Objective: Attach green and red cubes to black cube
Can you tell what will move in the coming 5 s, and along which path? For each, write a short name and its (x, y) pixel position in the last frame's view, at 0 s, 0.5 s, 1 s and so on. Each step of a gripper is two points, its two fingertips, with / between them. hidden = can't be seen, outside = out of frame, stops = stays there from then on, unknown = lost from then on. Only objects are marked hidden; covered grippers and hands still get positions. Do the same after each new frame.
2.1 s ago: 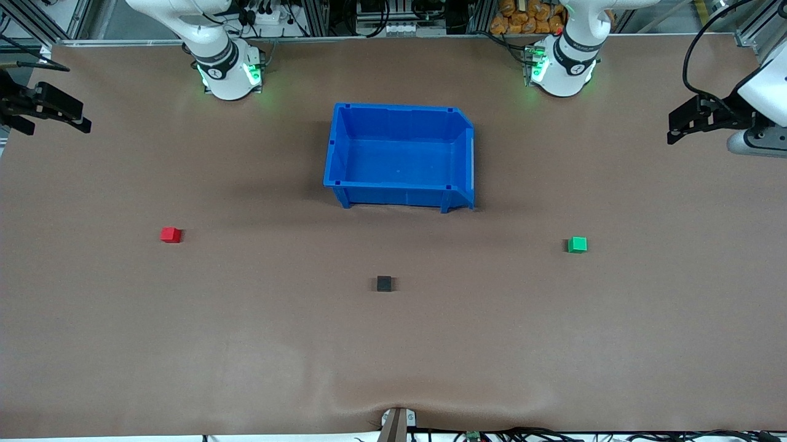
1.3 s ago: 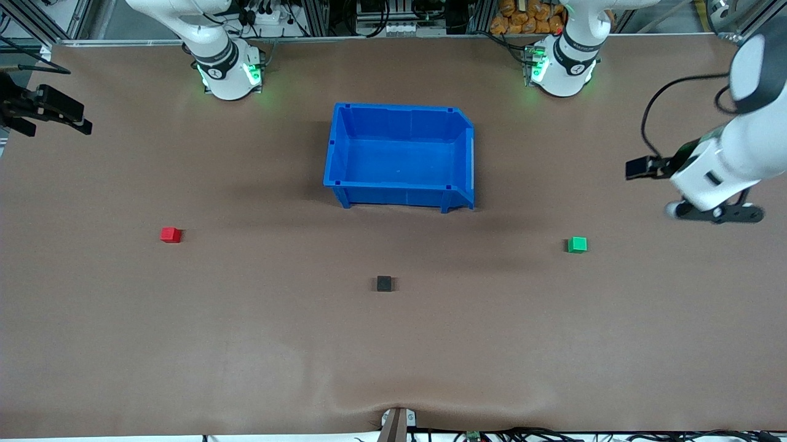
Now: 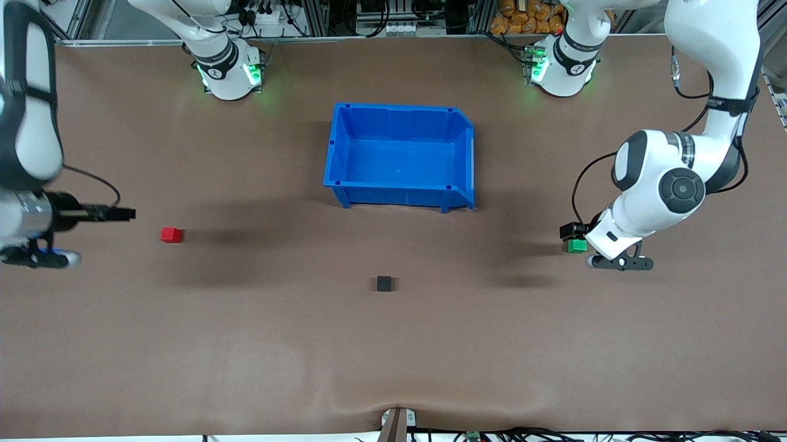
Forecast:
red cube: (171, 235) (171, 235) (171, 235) (171, 233) (170, 231) (206, 234) (267, 250) (318, 271) (338, 275) (355, 278) (370, 281)
green cube: (577, 244) (577, 244) (577, 244) hidden hidden (567, 258) (530, 267) (473, 257) (464, 258) (459, 260) (454, 262)
robot's left gripper: (567, 241)/(603, 242) (566, 255)/(600, 253) (565, 252)/(599, 252) (565, 250)/(597, 251) (572, 251)/(586, 251) (569, 266)/(582, 262) (531, 277)/(539, 266) (474, 263)/(478, 250) (459, 264)/(462, 251) stops
robot's right gripper: (92, 206)/(130, 209) (129, 230)/(161, 233) (149, 238)/(174, 240) (161, 239)/(181, 240) (164, 233)/(176, 234) (197, 231)/(208, 237) (265, 244)/(270, 257) (320, 264)/(320, 278) (352, 266)/(351, 280) (368, 274)/(366, 287) (370, 270)/(368, 291)

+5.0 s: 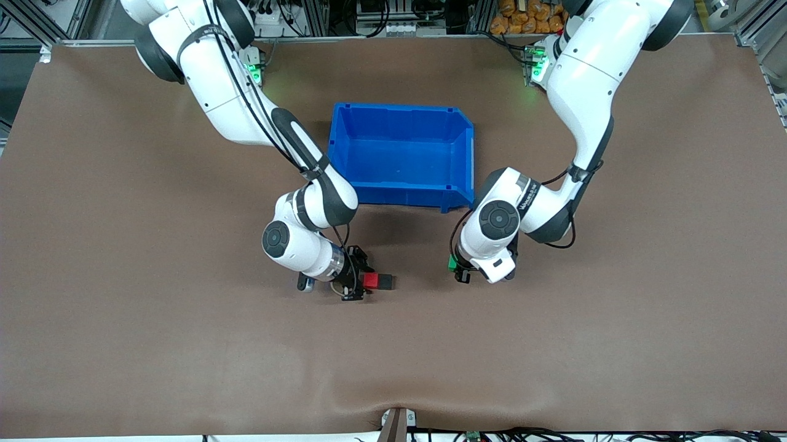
green cube: (455, 262) (441, 267) (428, 272) (414, 278) (408, 278) (401, 279) stops
robot's left gripper: (459, 269)/(460, 255) (437, 271)/(437, 257) (428, 277)/(429, 263) (418, 283)/(419, 270) (408, 280)/(409, 267) (405, 284)/(405, 271) (400, 285)/(401, 272) (402, 295)/(403, 269) (408, 295)/(413, 264) (454, 294)/(471, 262) (516, 268)/(542, 238)
robot's right gripper: (370, 270)/(369, 290) (330, 268)/(334, 301) (243, 241)/(260, 273) (128, 222)/(163, 242) (57, 174)/(106, 179) (59, 154)/(107, 157) (30, 126)/(82, 129) (24, 132)/(75, 130) (19, 130)/(73, 128) stops

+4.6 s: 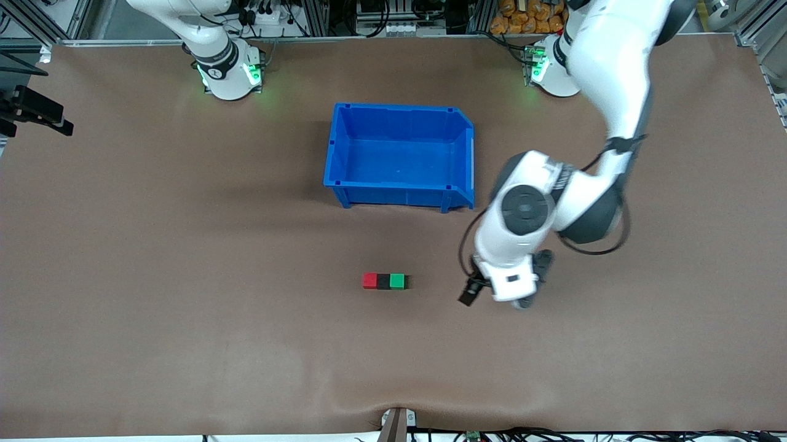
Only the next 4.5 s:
robot's left gripper: (470, 295)/(488, 262) (526, 257)/(553, 229) (561, 233)/(595, 210) (603, 216)/(643, 201) (630, 174)/(679, 173) (647, 149)/(699, 153) (656, 147)/(710, 152) (657, 149)/(710, 154) (656, 155)/(710, 161) (656, 156)/(710, 162)

